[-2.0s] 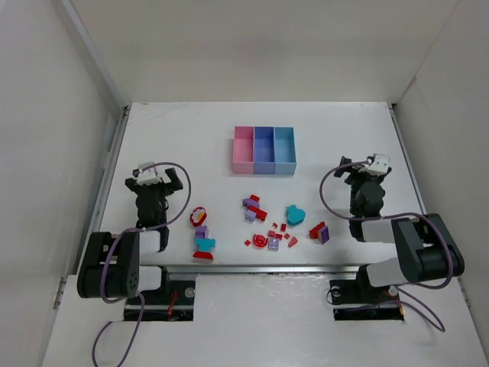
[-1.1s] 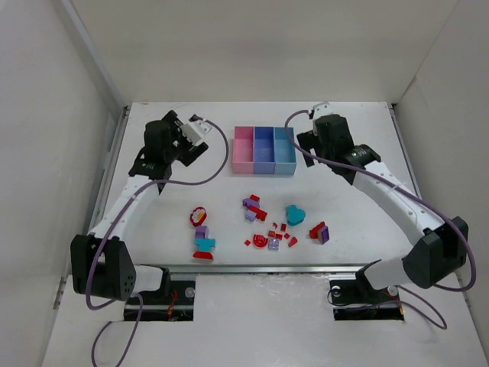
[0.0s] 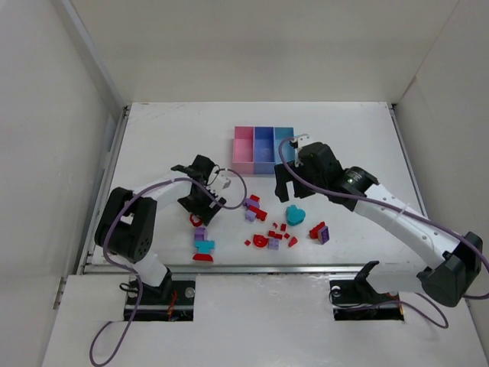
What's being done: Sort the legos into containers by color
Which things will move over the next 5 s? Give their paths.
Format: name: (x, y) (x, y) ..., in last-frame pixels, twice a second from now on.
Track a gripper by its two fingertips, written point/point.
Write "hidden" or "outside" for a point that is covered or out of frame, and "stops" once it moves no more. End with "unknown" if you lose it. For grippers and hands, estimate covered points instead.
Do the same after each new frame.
red rounded lego with flower print: (197, 217) (205, 192) (242, 139) (244, 153) (244, 156) (244, 156) (244, 156) (244, 156) hidden hidden hidden
purple oval lego: (200, 233) (200, 233) (200, 233) (200, 233) (200, 233) (200, 233) (195, 234) (201, 212) (214, 166) (219, 147) (218, 146)
long teal lego brick: (204, 244) (204, 244) (204, 244) (204, 244) (204, 244) (204, 244) (198, 245) (204, 223) (217, 177) (223, 156) (224, 156)
small teal lego brick: (203, 250) (203, 250) (203, 250) (203, 250) (203, 250) (203, 250) (196, 251) (202, 229) (217, 183) (224, 163) (225, 162)
red sloped lego brick: (202, 257) (202, 257) (202, 257) (202, 257) (202, 257) (202, 257) (194, 258) (199, 236) (216, 190) (224, 169) (227, 169)
robot's left gripper: (192, 211)/(207, 224) (204, 189)/(212, 195) (241, 135)/(249, 140) (237, 138)/(256, 145) (209, 156)/(228, 174) (191, 220)/(209, 235) (199, 232)/(203, 236) (208, 197)/(213, 201) (220, 145)/(226, 148) (222, 136)/(228, 139) (221, 138)/(227, 140)
robot's right gripper: (277, 191)/(301, 183) (278, 187)/(303, 179) (286, 166)/(311, 163) (284, 168)/(309, 164) (275, 175)/(299, 168) (280, 190)/(304, 184) (284, 193)/(308, 188) (280, 191)/(304, 185) (235, 172)/(257, 162) (217, 164)/(239, 154) (221, 157)/(229, 154)

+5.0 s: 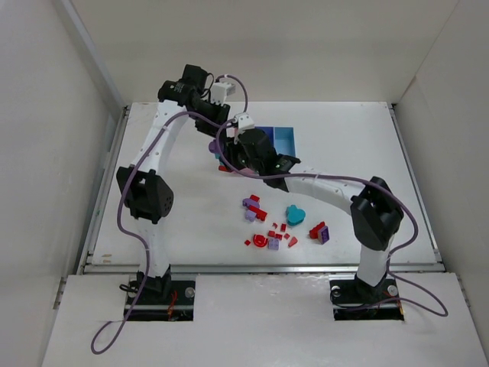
purple oval lego: (218, 146) (219, 143) (235, 138) (268, 143) (265, 149) stops
long teal lego brick: (224, 156) (233, 164) (264, 167) (303, 150) (304, 147) (303, 136) (302, 125) (294, 123) (282, 129) stops
small teal lego brick: (225, 162) (234, 171) (248, 181) hidden hidden hidden hidden (293, 131) (281, 138) (280, 138) (277, 140)
red sloped lego brick: (227, 169) (236, 178) (265, 180) (299, 165) (302, 163) (300, 153) (299, 142) (293, 140) (282, 146) (279, 147) (277, 148)
robot's left gripper: (221, 138)/(227, 140) (222, 138)/(228, 140) (231, 122)/(237, 125) (268, 135)/(273, 137) (256, 136)/(277, 142) (248, 106)/(265, 129) (281, 128)/(296, 148) (268, 127)/(271, 153) (273, 129)/(272, 154) (276, 127)/(273, 151) (276, 128)/(273, 150)
robot's right gripper: (221, 157)/(229, 154) (231, 169)/(239, 165) (260, 163)/(268, 161) (300, 152)/(309, 152) (303, 151)/(313, 151) (308, 116)/(317, 117) (293, 117)/(301, 120) (292, 126)/(299, 122) (280, 135)/(283, 127) (277, 135)/(281, 126) (274, 137)/(277, 128)

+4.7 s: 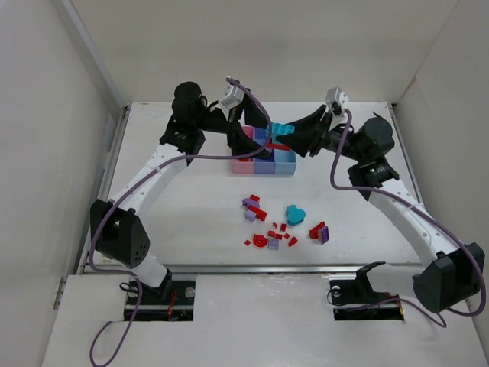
long teal lego brick: (283, 129) (278, 131) (278, 129) (282, 124) (289, 122) (288, 149) (283, 154) hidden hidden hidden hidden
small teal lego brick: (279, 138) (275, 141) (272, 142) (270, 143) (260, 148) (253, 151) (256, 151) (259, 156) (259, 158) (259, 158) (264, 156)
red sloped lego brick: (278, 147) (276, 149) (273, 150) (269, 151) (264, 155) hidden (256, 160) (257, 165) (257, 166) (257, 166) (261, 164)
robot's left gripper: (275, 127)/(270, 152) (277, 130)/(275, 148) (277, 138)/(275, 146) (268, 144)/(269, 150) (254, 149)/(257, 154) (249, 153)/(253, 158) (253, 151)/(255, 158) (256, 157)/(256, 165) stops
robot's right gripper: (277, 135)/(280, 126) (272, 138)/(276, 129) (273, 137)/(276, 128) (277, 129)/(281, 122) (289, 115)/(298, 115) (283, 135)/(299, 135) (281, 142)/(292, 130) (259, 162)/(261, 147) (256, 159)/(257, 149) (257, 160)/(257, 152) (262, 157)/(262, 150)

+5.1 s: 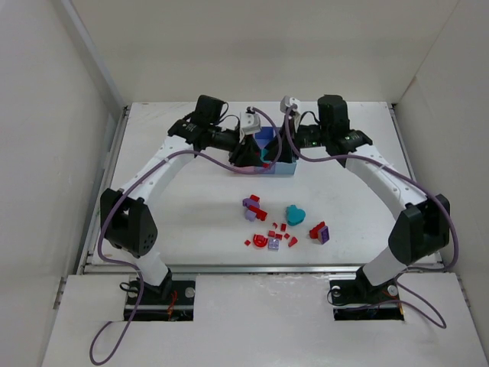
small teal lego brick: (265, 155) hidden hidden (287, 152) stops
red sloped lego brick: (263, 164) (256, 161) (251, 159) (253, 158) (256, 157) (254, 157) (253, 147) (249, 138) (246, 141) stops
robot's left gripper: (262, 156)/(262, 163) (250, 160)/(253, 166) (248, 157)/(251, 163) (251, 156)/(253, 162) (256, 156)/(257, 163) (254, 153)/(254, 161) (250, 142)/(256, 166) (201, 123)/(226, 135) (189, 125)/(217, 133) (203, 117)/(230, 128) (212, 113)/(236, 125)
robot's right gripper: (264, 155)/(265, 148) (282, 123)/(288, 119) (282, 130)/(295, 129) (275, 148)/(283, 133) (256, 171)/(256, 156) (253, 166)/(253, 158) (250, 158)/(252, 151) (248, 147)/(254, 145) (237, 141)/(255, 141) (255, 138)/(276, 130) (285, 198)/(307, 190)

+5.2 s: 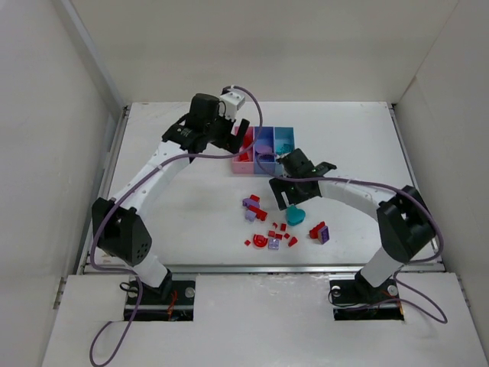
teal oval lego: (296, 217) (296, 207) (295, 175) (268, 147) hidden (261, 142) (257, 142) (262, 144) (276, 146) (285, 147) (286, 146)
small teal lego brick: (292, 209) (292, 199) (293, 168) hidden hidden hidden hidden (287, 148) (287, 148) (287, 148) hidden
robot's left gripper: (219, 130)/(242, 142) (215, 124)/(239, 136) (226, 127)/(248, 144) (251, 133)/(267, 153) (262, 141)/(269, 150) (256, 139)/(263, 145) (248, 140)/(256, 146) (252, 140)/(259, 146) (277, 141)/(285, 146) (277, 134)/(291, 143) (262, 128)/(277, 140)
robot's right gripper: (281, 207)/(301, 199) (287, 210)/(295, 207) (289, 168)/(298, 167) (260, 127)/(269, 129) (261, 125)/(270, 127) (264, 120)/(273, 123) (282, 139)/(290, 141) (281, 130)/(303, 136) (309, 124)/(332, 131) (316, 126)/(339, 132) (322, 141)/(348, 147)

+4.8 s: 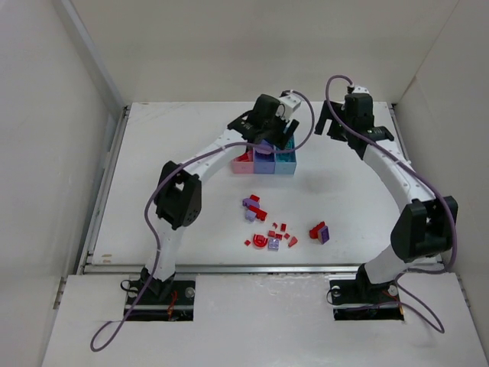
red stepped lego piece: (316, 229) (316, 229) (316, 229) (310, 230) (306, 229) (297, 209) (268, 187) (254, 184) (249, 185) (244, 173) (245, 153)
dark purple flat lego: (323, 235) (323, 235) (323, 235) (318, 235) (313, 234) (303, 213) (273, 193) (259, 191) (255, 191) hidden (264, 151)
robot's left gripper: (273, 129)/(288, 140) (243, 152)/(258, 165) (236, 163)/(250, 177) (235, 165)/(249, 179) (234, 164)/(249, 178) (234, 168)/(247, 183) (227, 174)/(234, 196) (245, 168)/(243, 191) (249, 182)/(247, 190) (246, 178)/(244, 187) (229, 145)/(232, 154)
robot's right gripper: (318, 126)/(343, 132) (310, 206)/(336, 209) (306, 226)/(328, 227) (307, 235)/(322, 234) (305, 235)/(319, 233) (305, 224)/(314, 222) (270, 188)/(276, 184) (258, 190)/(264, 186) (250, 193)/(256, 190) (250, 191)/(255, 188) (258, 167)/(263, 164)

